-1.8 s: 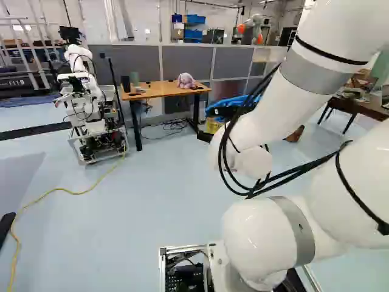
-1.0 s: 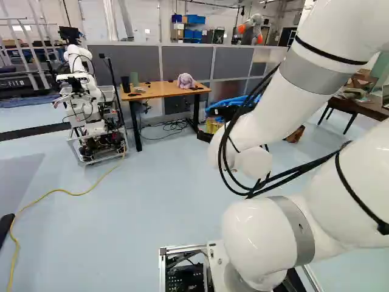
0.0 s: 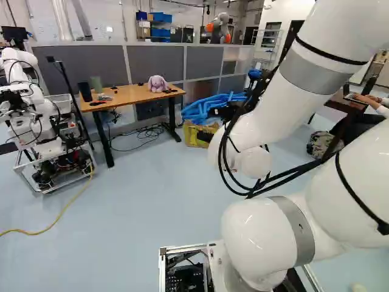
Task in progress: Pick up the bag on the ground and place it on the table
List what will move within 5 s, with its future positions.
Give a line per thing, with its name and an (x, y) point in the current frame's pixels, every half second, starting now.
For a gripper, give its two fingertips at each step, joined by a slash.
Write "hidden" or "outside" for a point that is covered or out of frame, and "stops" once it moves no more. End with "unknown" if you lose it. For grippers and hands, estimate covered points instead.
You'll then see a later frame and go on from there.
yellow and green burlap tote bag: (201, 134) (197, 137) (193, 141) (192, 146) (190, 152) (188, 159) (187, 167) (184, 176) (187, 184) (190, 193) (194, 201)

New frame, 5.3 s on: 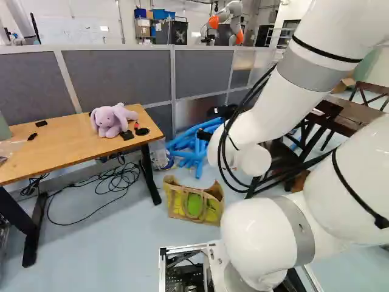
robot's right gripper: (201, 130)/(227, 129) (199, 133)/(224, 132) (198, 138)/(222, 137) (195, 141)/(218, 139) (191, 144)/(212, 141) (187, 147)/(206, 143) (184, 153)/(202, 147) (181, 159)/(197, 152) (181, 168)/(196, 160) (181, 174)/(195, 164) (181, 179)/(194, 169)

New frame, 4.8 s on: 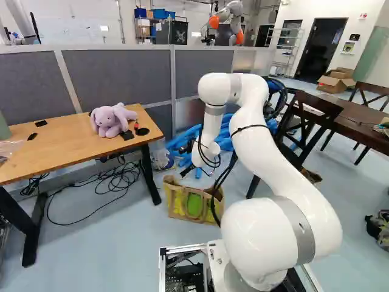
robot's right gripper: (181, 176)/(194, 166) (181, 182)/(194, 171) (182, 188)/(193, 176) (184, 194)/(191, 179) (186, 198)/(188, 181) (187, 202)/(189, 185) (187, 205)/(189, 187) (186, 202)/(188, 192) (187, 197)/(187, 197) (187, 195)/(187, 194) (189, 193)/(189, 193)

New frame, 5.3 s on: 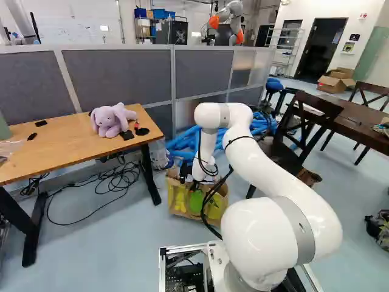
yellow and green burlap tote bag: (197, 197) (198, 194) (201, 192) (204, 190) (208, 188) (210, 186) (212, 184) (213, 181) (211, 178) (208, 175) (207, 172)
robot's right gripper: (190, 192)/(190, 191) (191, 187)/(191, 186) (194, 185)/(194, 184) (197, 182)/(197, 182) (200, 179)/(200, 179) (202, 176)/(202, 176) (204, 173)/(204, 172) (204, 167)/(205, 166) (201, 163)/(201, 162) (198, 159)/(199, 159) (198, 157)/(199, 156)

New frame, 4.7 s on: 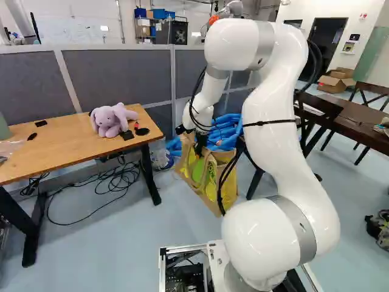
yellow and green burlap tote bag: (207, 174) (207, 171) (207, 169) (207, 165) (207, 159) (206, 154) (206, 149) (205, 144) (204, 140) (207, 136) (211, 128)
robot's right gripper: (198, 158)/(199, 158) (198, 156)/(199, 155) (198, 154)/(199, 153) (198, 150)/(199, 149) (198, 143)/(199, 143) (198, 137)/(199, 137) (197, 131)/(198, 131) (196, 127)/(196, 127) (194, 123)/(195, 122) (196, 119)/(197, 119) (201, 111)/(202, 111)

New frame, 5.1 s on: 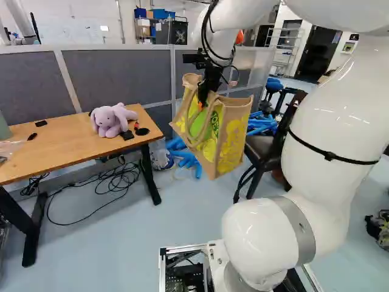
yellow and green burlap tote bag: (212, 126) (212, 117) (212, 112) (214, 110) (215, 109) stops
robot's right gripper: (201, 110)/(202, 109) (201, 102)/(202, 101) (201, 96)/(202, 96) (203, 93)/(203, 92) stops

